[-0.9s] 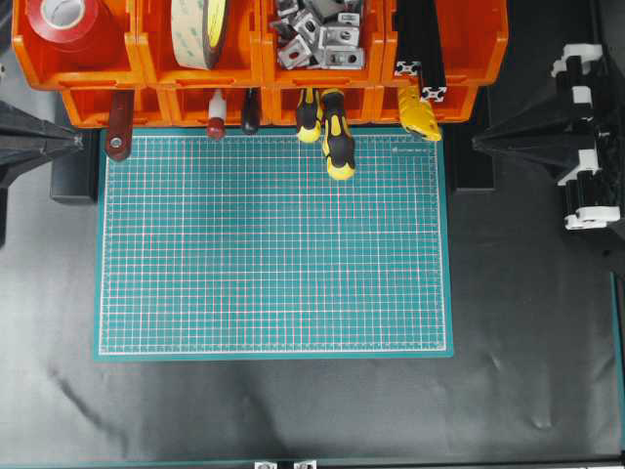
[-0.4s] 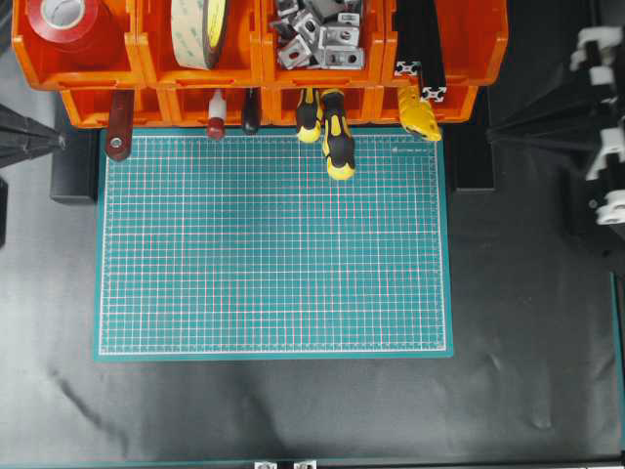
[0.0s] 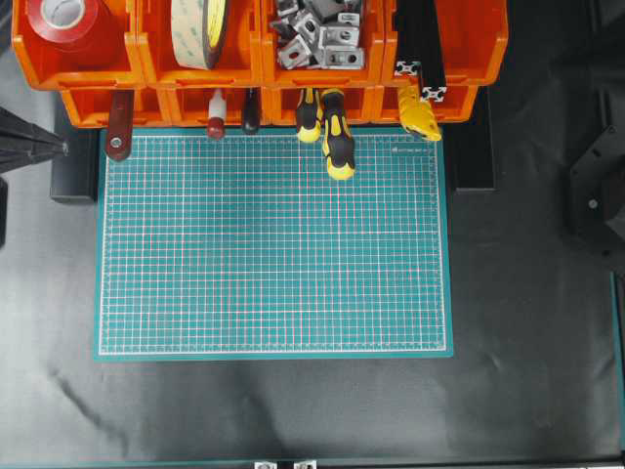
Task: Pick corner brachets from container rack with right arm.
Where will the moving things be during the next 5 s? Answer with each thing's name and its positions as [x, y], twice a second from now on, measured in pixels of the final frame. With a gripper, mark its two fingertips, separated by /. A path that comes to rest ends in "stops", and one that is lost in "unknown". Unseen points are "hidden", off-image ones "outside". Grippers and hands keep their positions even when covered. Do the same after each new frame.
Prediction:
robot's left gripper: [60, 130]/[59, 139] [59, 142]/[58, 151] [61, 145]/[60, 153] [60, 145]/[59, 154] [59, 145]/[58, 153] [59, 145]/[58, 153] [59, 145]/[58, 153] [59, 145]/[57, 153] [58, 144]/[57, 152] [58, 143]/[57, 151] [53, 141]/[52, 149]
robot's right gripper: [555, 65]/[555, 52] outside outside [344, 8]/outside [333, 25]/outside [322, 19]/outside [324, 11]/outside outside outside outside outside

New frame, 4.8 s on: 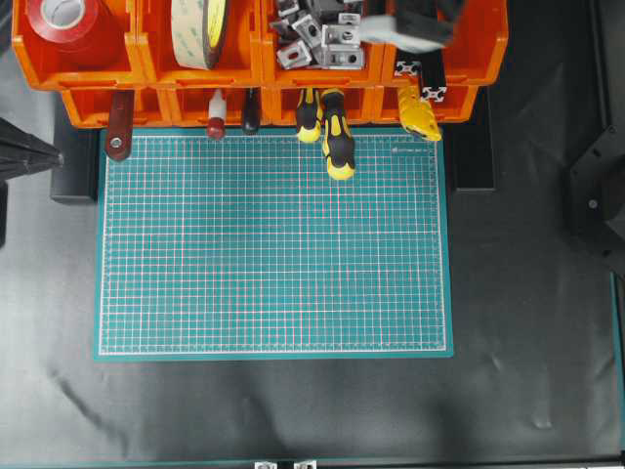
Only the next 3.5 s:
small silver corner bracket: hidden hidden hidden [314, 275] [280, 278] [274, 273] [290, 301] [295, 308]
robot's left gripper: [56, 143]/[55, 151] [48, 138]/[47, 146] [39, 135]/[38, 144] [39, 135]/[37, 144] [39, 138]/[37, 146] stops
robot's right gripper: outside outside [361, 233]/[359, 202] [314, 293]/[311, 269] [277, 292]/[276, 270] [275, 285]/[275, 264] [276, 308]/[274, 243] [295, 307]/[291, 238]

